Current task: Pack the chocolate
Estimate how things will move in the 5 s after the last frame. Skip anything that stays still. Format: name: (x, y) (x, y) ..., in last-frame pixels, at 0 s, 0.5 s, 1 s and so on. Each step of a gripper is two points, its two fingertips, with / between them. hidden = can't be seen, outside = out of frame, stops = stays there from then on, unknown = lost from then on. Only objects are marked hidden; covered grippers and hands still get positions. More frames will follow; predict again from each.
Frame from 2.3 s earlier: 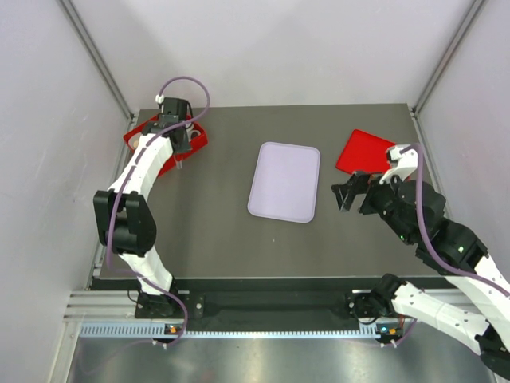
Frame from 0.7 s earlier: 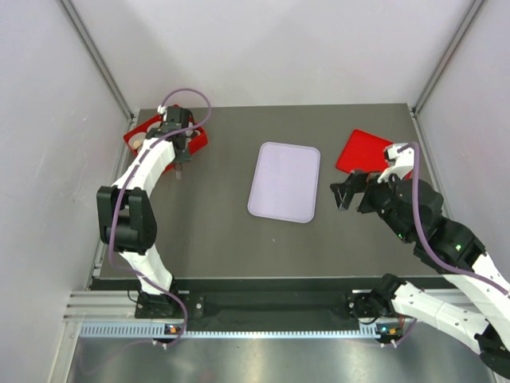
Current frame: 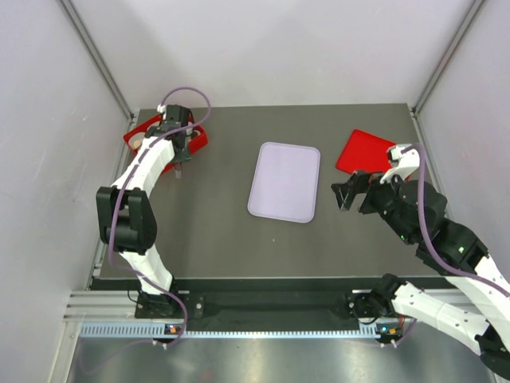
metal tongs: (178, 149) (198, 151) (214, 179) (222, 205) (226, 209) stops
robot's left gripper: (169, 162)/(180, 161) (207, 158)/(217, 158) (211, 192)/(222, 192) (210, 215)/(232, 215) (213, 191)/(240, 190) (231, 196)/(252, 199) (234, 198)/(254, 203) (239, 204)/(257, 208) (246, 212)/(262, 215) (245, 211)/(262, 215) (242, 209)/(259, 213)
robot's right gripper: (334, 183)/(365, 180) (332, 184)/(363, 181) (332, 188)/(362, 185) (326, 198)/(355, 196) (339, 155)/(362, 161) (348, 133)/(365, 140) (354, 137)/(369, 144) (351, 138)/(366, 144) (341, 140)/(357, 146) (338, 141)/(352, 146) (346, 145)/(346, 145)

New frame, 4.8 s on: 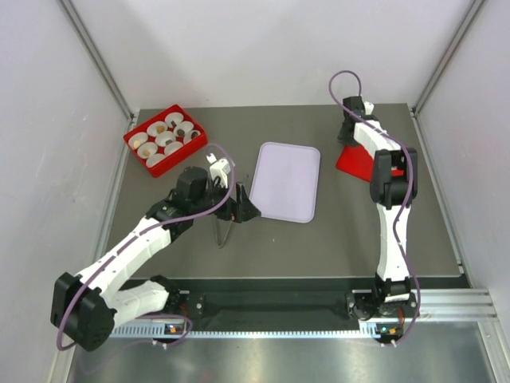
red square lid: (376, 161) (379, 158) (373, 126) (352, 101) (309, 80) (304, 80) (305, 83) (304, 89) (316, 84) (329, 85) (334, 94)
robot's left gripper: (244, 209)/(260, 213) (243, 202)/(260, 205) (253, 175)/(270, 176) (269, 148)/(270, 133) (281, 143)/(272, 123) (287, 134)/(276, 114) (296, 127)/(283, 108) (296, 124)/(283, 106) (294, 136)/(282, 117) (288, 137)/(289, 123) (292, 138)/(307, 142)
robot's right gripper: (344, 144)/(347, 145) (347, 142)/(347, 142) (360, 108)/(360, 108) (336, 88)/(336, 88) (293, 70)/(293, 70) (285, 72)/(285, 72) (283, 78)/(283, 78) (285, 84)/(285, 84) (291, 80)/(291, 80) (314, 78)/(314, 78) (327, 78)/(327, 78)

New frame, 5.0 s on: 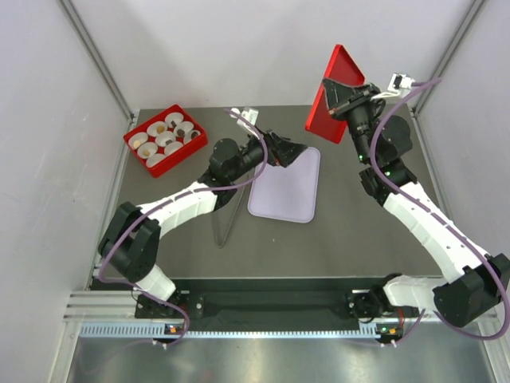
red square lid: (335, 95) (333, 104) (327, 123) (325, 146) (309, 131) (315, 146) (320, 142) (325, 125) (323, 135) (317, 140) (315, 143)
robot's left gripper: (291, 140)/(306, 144) (299, 144)/(317, 154) (301, 134)/(321, 145) (308, 142)/(310, 144) (297, 136)/(300, 138) (324, 160)/(325, 162) (304, 153)/(322, 172) (224, 136)/(239, 137) (182, 144)/(192, 145) (178, 154)/(188, 155) (178, 145)/(188, 146)
robot's right gripper: (327, 78)/(327, 78) (327, 81)/(327, 81) (325, 102)/(325, 102) (330, 126)/(332, 129) (356, 118)/(362, 137) (342, 129)/(346, 139) (346, 125)/(347, 126) (353, 120)/(353, 120) (347, 128)/(348, 128) (342, 131)/(342, 132) (340, 133)/(340, 134)

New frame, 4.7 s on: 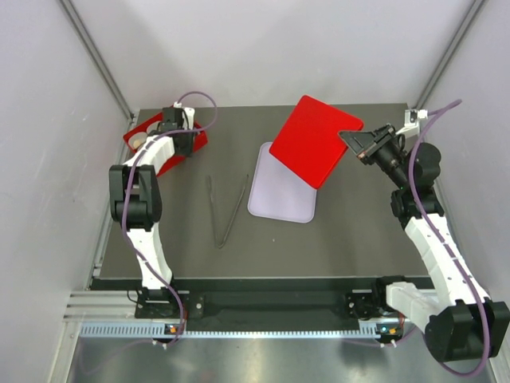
red chocolate box with paper cups: (165, 140) (164, 140) (165, 140) (170, 146) (175, 153) stops
red square lid: (316, 141) (315, 143) (315, 146) (310, 150) (295, 155) (286, 154) (278, 153) (281, 146) (283, 140) (242, 110) (203, 122)
robot's left gripper: (179, 152)/(189, 153) (179, 142)/(189, 143) (174, 149)/(182, 151) (182, 154)/(186, 154) (189, 160)/(195, 160) (211, 139)/(220, 137) (233, 141)/(234, 138) (245, 144)/(244, 141) (244, 137)/(244, 137) (215, 120)/(214, 119) (154, 140)/(154, 139)
robot's right gripper: (341, 132)/(341, 133) (339, 135)/(339, 135) (338, 135)/(339, 136) (334, 139)/(335, 139) (315, 143)/(316, 144) (298, 135)/(298, 135) (308, 134)/(308, 134) (315, 132)/(315, 132) (314, 127)/(313, 130) (318, 114)/(319, 126) (285, 116)/(296, 127)

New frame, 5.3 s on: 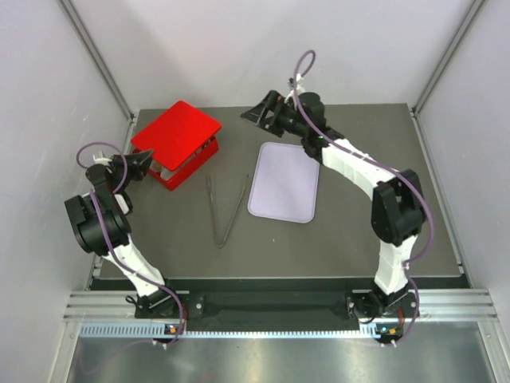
red square lid: (176, 135) (174, 143) (174, 147) (173, 148) (174, 146) (173, 145) (172, 145) stops
robot's left gripper: (153, 152)/(152, 151) (151, 159)/(151, 158) (150, 162)/(149, 161) (147, 163)/(147, 161) (148, 160)/(148, 159) (146, 158)/(147, 157) (146, 159)/(146, 157) (147, 163)/(147, 160) (146, 163)/(147, 159) (145, 166)/(146, 161) (144, 169)/(146, 163)
robot's right gripper: (242, 116)/(256, 124) (221, 131)/(234, 135) (221, 139)/(233, 142) (221, 139)/(232, 142) (220, 137)/(230, 140) (218, 135)/(228, 138) (215, 140)/(222, 143) stops

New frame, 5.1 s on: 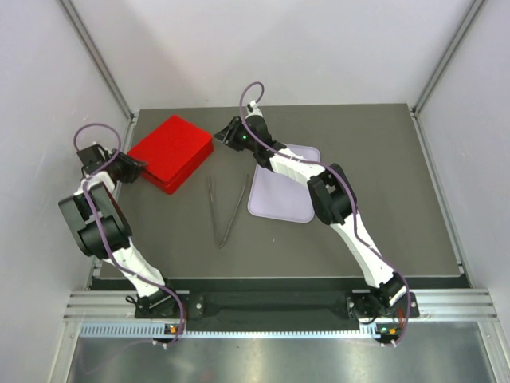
red square lid: (170, 149) (167, 152) (165, 155) stops
robot's left gripper: (144, 169)/(146, 164) (141, 174)/(144, 169) (138, 178)/(142, 172) (134, 179)/(138, 173) (138, 159)/(143, 152) (139, 168)/(143, 162) (133, 174)/(138, 169) (133, 175)/(139, 170) (136, 174)/(141, 169) (161, 168)/(167, 163) (158, 169)/(164, 165)
robot's right gripper: (214, 137)/(219, 140) (214, 139)/(220, 142) (216, 144)/(221, 147) (217, 146)/(222, 149) (219, 150)/(225, 152) (219, 149)/(225, 150) (219, 149)/(225, 151) (220, 150)/(226, 152) stops

